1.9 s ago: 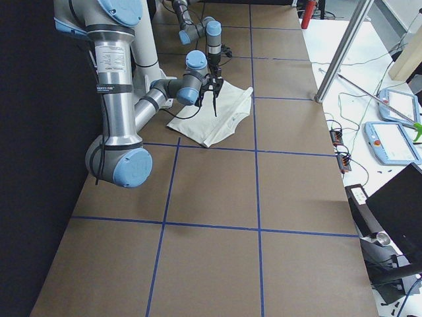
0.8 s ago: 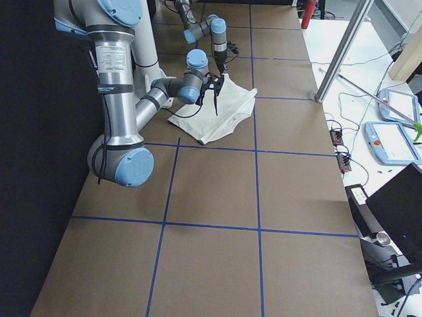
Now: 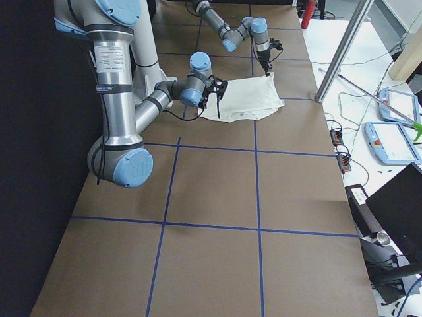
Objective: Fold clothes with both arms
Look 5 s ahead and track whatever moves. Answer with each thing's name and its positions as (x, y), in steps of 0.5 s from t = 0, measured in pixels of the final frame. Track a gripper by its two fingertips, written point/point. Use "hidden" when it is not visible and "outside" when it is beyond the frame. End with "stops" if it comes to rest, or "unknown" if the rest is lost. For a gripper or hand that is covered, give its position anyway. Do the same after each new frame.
robot's left gripper: (267, 76)/(267, 76) (276, 80)/(277, 81) (275, 73)/(279, 78) (259, 55)/(262, 62) (245, 44)/(247, 50) (243, 44)/(245, 50) (242, 45)/(244, 51) (242, 45)/(244, 52) stops
robot's right gripper: (212, 93)/(205, 107) (212, 94)/(206, 108) (216, 97)/(210, 111) (219, 97)/(216, 110) (212, 100)/(212, 110) (209, 103)/(210, 112) (208, 107)/(209, 116) (208, 108)/(208, 117) (210, 112)/(210, 120) (214, 117)/(214, 125) (219, 106)/(220, 115)

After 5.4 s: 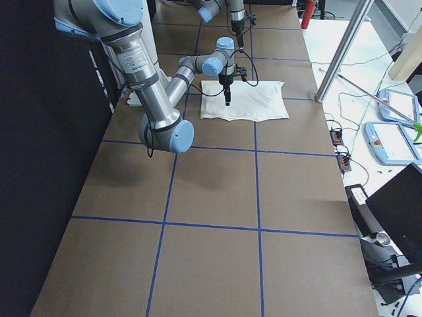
robot's left gripper: (240, 47)/(241, 53) (230, 55)/(233, 62) (208, 71)/(213, 78) (206, 78)/(211, 83) (204, 79)/(209, 84) (199, 82)/(204, 87) (200, 82)/(205, 86) (201, 83)/(204, 86) (202, 83)/(203, 83) (201, 79)/(201, 79) (201, 79)/(201, 79)
robot's right gripper: (226, 96)/(227, 106) (227, 89)/(228, 100) (225, 81)/(226, 93) (222, 78)/(223, 91) (222, 78)/(223, 91) (222, 78)/(223, 91) (222, 78)/(222, 91) (222, 78)/(222, 91) (221, 81)/(221, 94) (216, 90)/(210, 102) (207, 99)/(199, 110)

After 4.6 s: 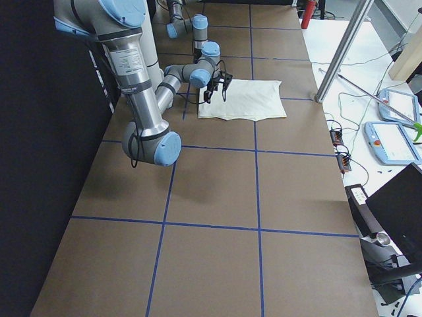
cream shirt: (241, 99) (241, 99) (241, 98) (241, 98) (242, 98) (242, 98) (242, 98) (241, 98) (236, 97) (231, 95) (229, 94)
robot's left gripper: (201, 79)/(201, 79) (201, 79)/(201, 79) (201, 79)/(201, 79) (200, 79)/(201, 79) (200, 79)/(200, 79) (200, 79)/(200, 79) (200, 79)/(201, 79) (200, 79)/(201, 79) (200, 79)/(200, 79) (189, 75)/(189, 75) (184, 68)/(184, 69)
robot's right gripper: (215, 92)/(209, 103) (206, 100)/(198, 111) (206, 105)/(198, 116) (207, 109)/(199, 119) (207, 111)/(199, 120) (208, 110)/(201, 119) (208, 111)/(203, 118) (207, 113)/(206, 115) (207, 111)/(207, 111) (200, 104)/(199, 104) (192, 96)/(192, 97)

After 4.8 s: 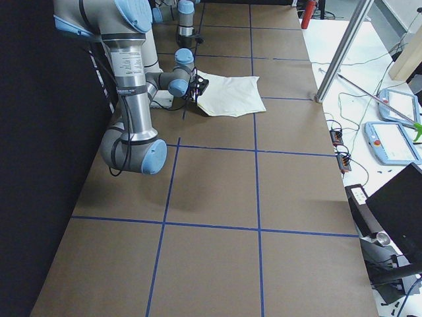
cream shirt: (228, 94) (232, 94) (236, 94) (240, 92) (242, 92) stops
robot's left gripper: (183, 70)/(184, 70) (195, 64)/(195, 64) (223, 60)/(223, 60) (242, 64)/(242, 64) (250, 67)/(250, 67) (253, 69)/(253, 69) (257, 66)/(261, 69) (253, 67)/(257, 71) (244, 73)/(246, 75) (239, 76)/(241, 77) (237, 78)/(239, 77)
robot's right gripper: (192, 99)/(192, 100) (204, 91)/(203, 91) (228, 93)/(228, 93) (246, 98)/(245, 98) (252, 104)/(251, 104) (255, 100)/(251, 104) (263, 93)/(253, 104) (266, 92)/(257, 103) (270, 93)/(261, 106) stops

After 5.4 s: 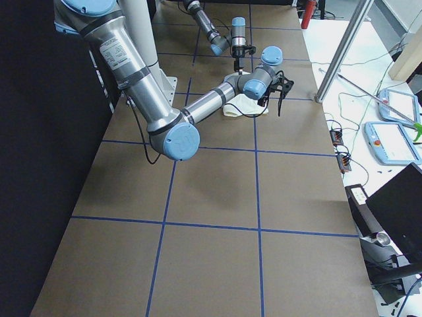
robot's left gripper: (237, 79)/(240, 78) (230, 82)/(233, 80) (218, 81)/(222, 80) (210, 76)/(214, 73) (220, 65)/(223, 62) (244, 41)/(246, 39) (246, 38)/(249, 35) (236, 56)/(243, 52) (229, 70)/(232, 69) (222, 80)/(222, 80) (216, 85)/(216, 85)
robot's right gripper: (272, 92)/(263, 106) (272, 92)/(263, 106) (273, 93)/(263, 106) (273, 93)/(264, 106) (275, 96)/(268, 111) (275, 111)/(271, 127) (272, 126)/(269, 142) (266, 150)/(267, 169) (260, 166)/(263, 186) stops

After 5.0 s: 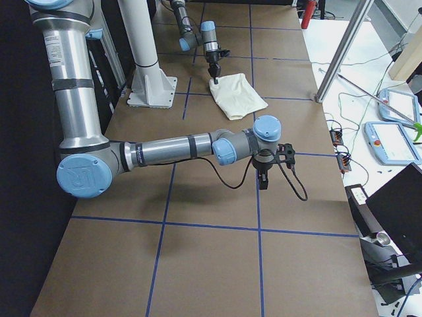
robot's left gripper: (216, 85)/(216, 85) (214, 87)/(214, 87) (213, 86)/(213, 86) (220, 74)/(220, 74) (242, 51)/(244, 55) (263, 18)/(262, 25) outside/(256, 6) outside/(246, 1) outside outside/(246, 0) outside/(243, 1)
robot's right gripper: (259, 167)/(262, 187) (259, 167)/(262, 186) (259, 167)/(261, 186) (259, 167)/(261, 187) (259, 171)/(260, 192) (259, 175)/(259, 195) (257, 180)/(256, 201) (258, 181)/(259, 202) (253, 187)/(253, 209) (237, 204)/(237, 228) (233, 206)/(232, 231)

